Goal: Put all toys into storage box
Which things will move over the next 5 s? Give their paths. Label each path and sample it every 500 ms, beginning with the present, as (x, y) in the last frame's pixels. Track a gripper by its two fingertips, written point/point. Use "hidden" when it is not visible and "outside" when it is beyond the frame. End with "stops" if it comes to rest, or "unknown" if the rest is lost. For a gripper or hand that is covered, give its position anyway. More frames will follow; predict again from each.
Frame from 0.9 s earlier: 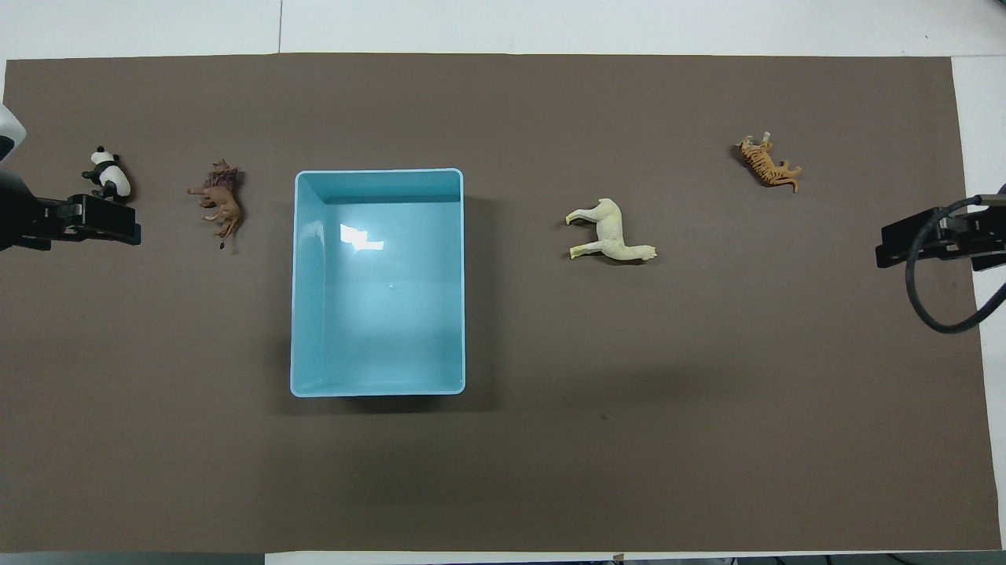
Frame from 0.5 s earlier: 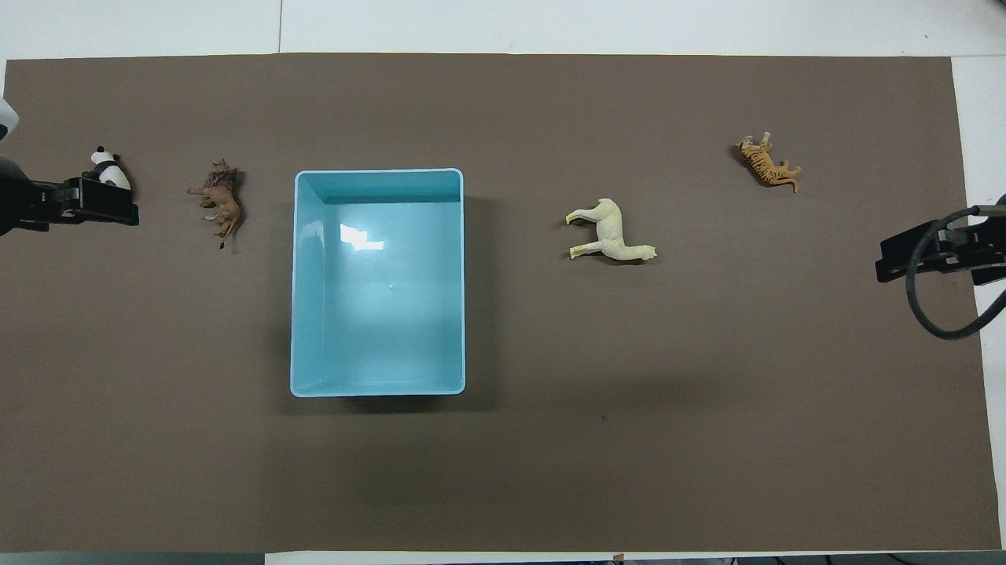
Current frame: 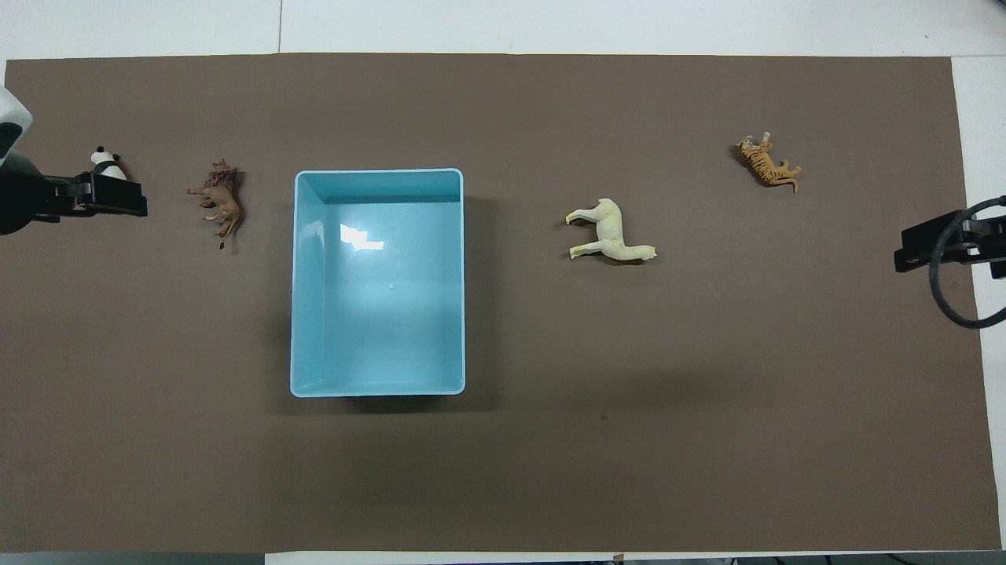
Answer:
brown toy lion: (222, 201) (222, 201) (222, 201) (222, 201) (222, 201) (204, 180) (293, 192) (403, 286) (406, 295) (406, 295) hidden
orange toy tiger: (767, 163) (767, 163) (767, 163) (767, 163) (767, 163) (767, 163) (765, 161) (757, 158) (745, 151) hidden hidden
robot's left gripper: (137, 204)/(54, 210) (186, 177)/(119, 183) (203, 174)/(146, 180) (236, 189)/(182, 195) (238, 203)/(199, 207) (220, 188)/(201, 191) (317, 193)/(295, 201) (395, 249)/(346, 265) (269, 171)/(209, 204) (86, 153)/(45, 196) (118, 161)/(69, 189)
robot's right gripper: (994, 268)/(904, 262) (944, 223)/(862, 221) (870, 172)/(805, 193) (809, 147)/(762, 183) (787, 141)/(744, 178) (788, 145)/(746, 182) (766, 158)/(741, 177) (757, 158)/(742, 168) (744, 153)/(727, 162) (532, 230)/(508, 234) (405, 307)/(382, 310)

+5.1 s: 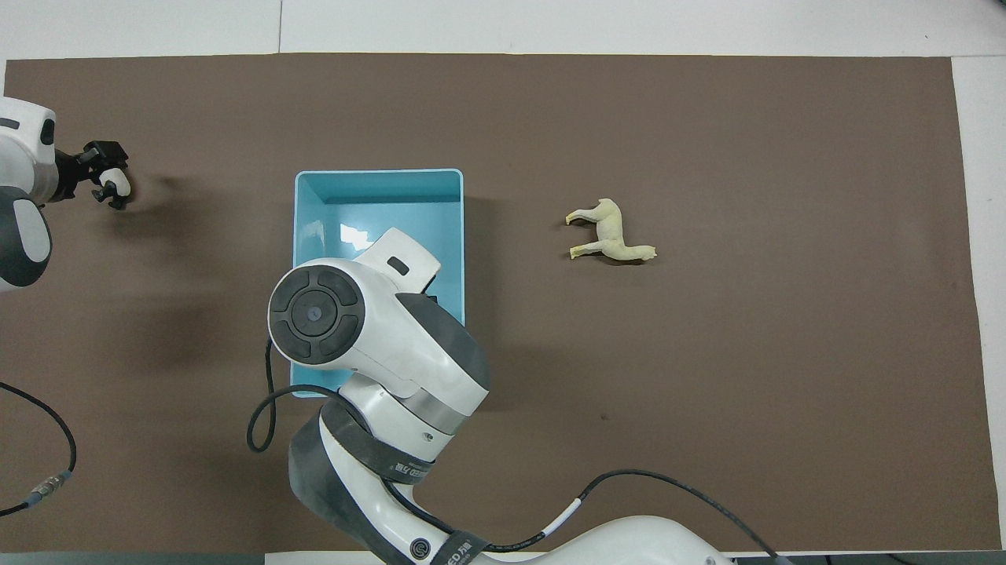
toy panda: (108, 176) (108, 176) (105, 177) (109, 146) hidden hidden (362, 246) (355, 244) stops
cream toy llama: (610, 234) (610, 234) hidden (610, 234) (610, 234) (608, 234) (564, 235) (453, 242) hidden (362, 317) (362, 317)
robot's left gripper: (114, 160)/(64, 188) (118, 165)/(69, 190) (125, 178)/(91, 196) (119, 147)/(98, 156) (317, 174)/(305, 180) (370, 239)/(349, 250) (330, 219)/(268, 256) (158, 244)/(72, 261) (93, 257)/(6, 269) (111, 256)/(28, 268) (119, 264)/(36, 271)
robot's right gripper: (402, 308)/(380, 310) (461, 299)/(395, 296) (609, 200)/(543, 201) (669, 185)/(612, 185) (643, 208)/(588, 209) (626, 228)/(585, 230) (601, 219)/(576, 220) (450, 256)/(421, 256) (426, 285)/(377, 280) (577, 163)/(501, 155) (813, 118)/(735, 113)

